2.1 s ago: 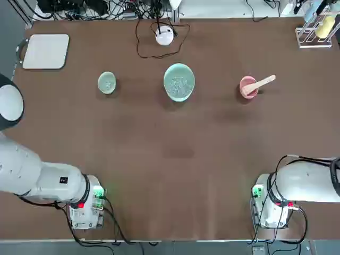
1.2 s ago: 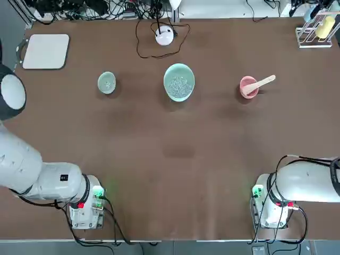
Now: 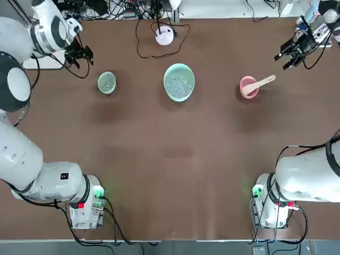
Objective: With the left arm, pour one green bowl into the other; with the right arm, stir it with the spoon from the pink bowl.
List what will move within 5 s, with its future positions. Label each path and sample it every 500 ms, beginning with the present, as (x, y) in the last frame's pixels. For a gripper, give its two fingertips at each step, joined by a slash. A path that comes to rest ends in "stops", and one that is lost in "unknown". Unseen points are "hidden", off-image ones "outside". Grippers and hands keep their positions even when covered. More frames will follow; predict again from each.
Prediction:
small green bowl: (107, 83) (107, 83) (107, 83) (107, 83) (106, 76) (106, 69) (106, 58) (115, 46) (131, 42) (146, 42) (157, 52)
left gripper: (79, 67)/(92, 64) (88, 78)/(100, 74) (92, 83)/(103, 81) (95, 85)/(101, 83) (96, 78)/(101, 76) (97, 72)/(100, 70) (98, 61)/(100, 59) (106, 49)/(108, 47) (122, 45)/(125, 43) (137, 45)/(140, 44) (150, 53)/(154, 52)
right gripper: (275, 59)/(284, 69) (278, 67)/(286, 75) (276, 72)/(281, 80) (273, 73)/(277, 81) (271, 75)/(275, 82) (270, 76)/(272, 82) (268, 78)/(270, 82) stops

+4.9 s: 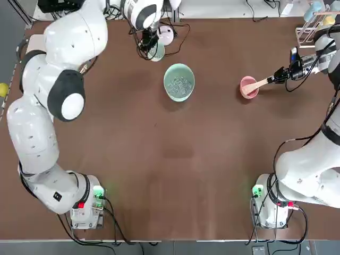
small green bowl: (156, 50) (162, 57) (163, 62) (163, 63) (164, 62) hidden (164, 55) (164, 52) (165, 52) hidden (154, 41)
wooden spoon: (258, 84) (258, 84) (259, 81) (262, 73) (264, 67) (264, 64) (263, 63) (263, 58) (261, 54) (257, 51) (248, 48)
left gripper: (149, 51)/(152, 50) (156, 59)/(159, 58) (158, 65)/(161, 64) (158, 68)/(161, 67) (160, 68)/(163, 67) (161, 65)/(164, 64) (161, 62)/(164, 61) (161, 59)/(164, 58) (161, 60)/(164, 59) (161, 63)/(164, 62) (150, 48)/(153, 47)
right gripper: (267, 79)/(268, 82) (268, 78)/(269, 81) (269, 74)/(270, 78) (273, 66)/(274, 70) (275, 59)/(276, 63) (275, 56)/(276, 60) (275, 55)/(276, 58) (274, 50)/(276, 53) (272, 45)/(274, 48) (268, 41)/(271, 44) (259, 36)/(261, 38)

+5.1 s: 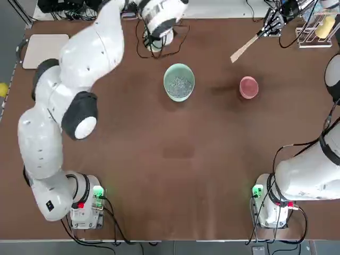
small green bowl: (154, 41) (134, 46) (112, 47) (102, 61) (101, 72) (104, 80) (103, 84) stops
wooden spoon: (246, 47) (225, 50) (203, 59) (194, 67) (188, 70) (185, 69) (186, 70) (184, 69) (180, 68) (181, 66) (187, 68)
left gripper: (147, 45)/(150, 43) (126, 48)/(129, 47) (103, 50)/(106, 48) (93, 63)/(97, 61) (93, 73)/(97, 71) (97, 80)/(101, 79) (93, 83)/(102, 80) (81, 68)/(93, 63) (63, 41)/(78, 33) (50, 26)/(64, 19) (42, 15)/(56, 8)
right gripper: (257, 35)/(259, 37) (232, 37)/(235, 39) (209, 47)/(211, 48) (197, 55)/(200, 56) (190, 59)/(193, 60) (186, 60)/(189, 60) (186, 63)/(189, 64) (184, 65)/(186, 65) (179, 64)/(182, 65) (181, 60)/(184, 61) (186, 63)/(189, 64)

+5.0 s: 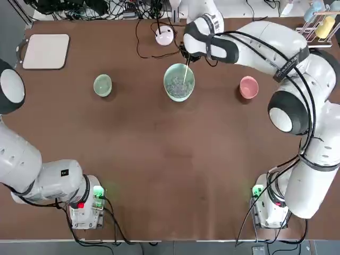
wooden spoon: (187, 68) (181, 71) (175, 64) (186, 62) (197, 55) (214, 47) (234, 46) (247, 55) (254, 61) (258, 64) (261, 67)
right gripper: (186, 63)/(189, 64) (181, 66)/(183, 66) (176, 57)/(178, 57) (186, 55)/(189, 55) (199, 43)/(202, 44) (219, 33)/(222, 34) (240, 31)/(243, 33) (254, 39)/(257, 42) (262, 47)/(265, 49) (267, 52)/(269, 54) (271, 56)/(274, 60)

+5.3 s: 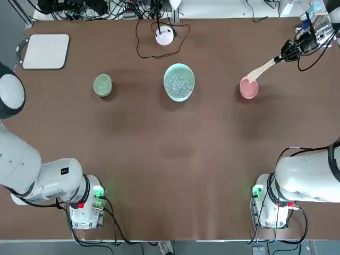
wooden spoon: (263, 69) (262, 72) (261, 75) (260, 77) (259, 79) (259, 80) (258, 81) stops
right gripper: (274, 59)/(276, 63) (273, 63)/(275, 67) (271, 67)/(273, 71) (270, 70)/(272, 74) (269, 72)/(271, 76) (268, 74)/(270, 78) (268, 74)/(270, 78) (267, 74)/(269, 78) (267, 74)/(271, 80) stops

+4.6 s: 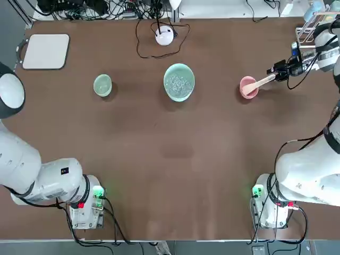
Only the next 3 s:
right gripper: (267, 72)/(274, 81) (267, 71)/(274, 81) (270, 66)/(276, 75) (275, 53)/(286, 59) (280, 33)/(295, 38) (278, 18)/(297, 20) (281, 10)/(301, 12)

